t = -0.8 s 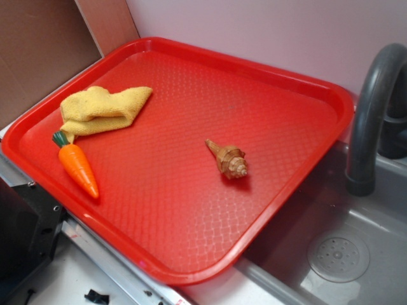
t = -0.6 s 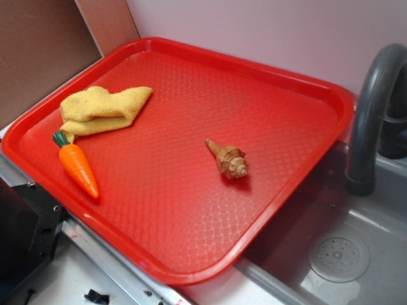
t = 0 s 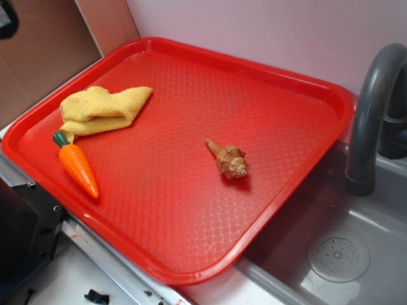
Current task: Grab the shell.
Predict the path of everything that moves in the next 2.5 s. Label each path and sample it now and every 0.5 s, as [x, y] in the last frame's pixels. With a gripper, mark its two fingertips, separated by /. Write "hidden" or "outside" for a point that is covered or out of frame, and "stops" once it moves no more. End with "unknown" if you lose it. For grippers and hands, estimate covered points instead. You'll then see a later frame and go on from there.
brown spiral seashell: [229, 159] [229, 159] [229, 159] [229, 159] [236, 159] [210, 139]
robot's right gripper: outside/[20, 23] [125, 24]/[107, 61] [203, 72]/[178, 113] [241, 140]/[217, 178] [260, 154]/[238, 188] [234, 146]/[223, 176]

